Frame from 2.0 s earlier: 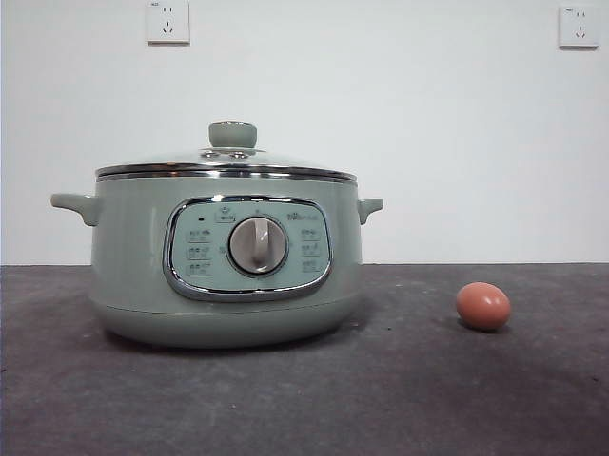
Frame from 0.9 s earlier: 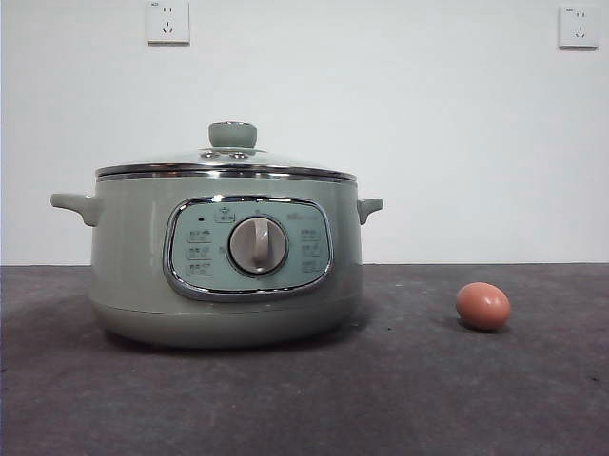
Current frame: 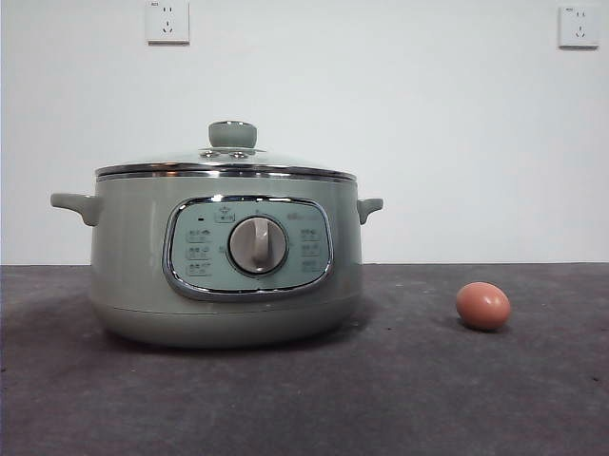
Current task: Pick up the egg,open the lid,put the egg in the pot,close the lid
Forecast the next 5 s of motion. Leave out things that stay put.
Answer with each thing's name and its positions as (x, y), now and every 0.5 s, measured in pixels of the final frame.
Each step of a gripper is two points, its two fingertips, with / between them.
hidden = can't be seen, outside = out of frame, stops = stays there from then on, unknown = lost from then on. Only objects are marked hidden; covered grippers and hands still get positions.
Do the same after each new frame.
brown egg: (483, 306) (483, 306) (483, 306) (483, 306) (483, 306) (483, 306) (483, 306) (483, 306) (484, 306) (487, 307) (438, 222)
glass pot lid with green knob: (226, 158) (226, 158) (226, 158) (226, 158) (226, 158) (228, 149) (229, 137) hidden hidden hidden hidden
left gripper: outside outside (187, 106)/(245, 77) (207, 148)/(261, 132) (214, 145)/(253, 138) (215, 132)/(254, 124) (214, 115)/(255, 107) outside outside outside outside
right gripper: outside outside outside outside outside outside outside (478, 195)/(562, 220) (456, 290)/(529, 297) (464, 307)/(516, 310) (416, 217)/(458, 224)

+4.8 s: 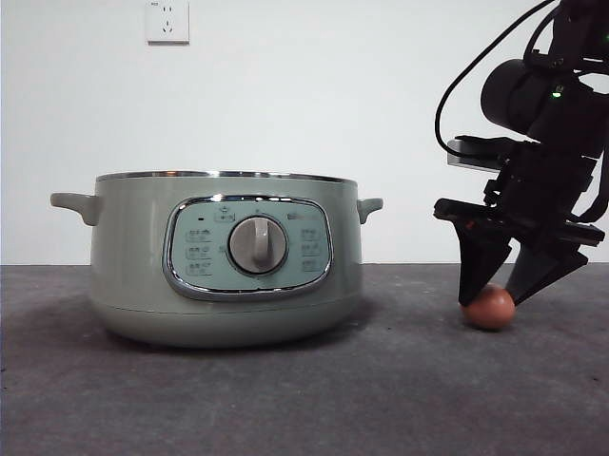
brown egg: (488, 307) (376, 118) (267, 128) hidden hidden hidden hidden hidden hidden hidden hidden
glass pot lid with green knob: hidden hidden hidden hidden hidden hidden (146, 2) (186, 39) (222, 103) (236, 149) (234, 158)
left gripper: outside outside outside outside outside outside outside (195, 28)/(237, 19) (210, 75)/(252, 69) (225, 129)/(265, 124) (222, 141)/(260, 135)
right gripper: (463, 305)/(509, 306) (358, 110)/(395, 122) (247, 119)/(284, 130) (210, 216)/(251, 222) (211, 245)/(259, 251) outside outside outside outside outside outside

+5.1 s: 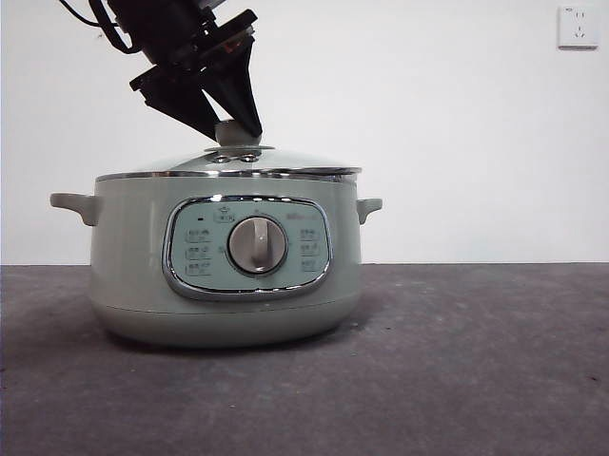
left gripper: (221, 142)/(259, 136) (214, 144)/(254, 138) (204, 130)/(246, 119) (193, 104)/(240, 85) outside outside outside outside outside outside outside

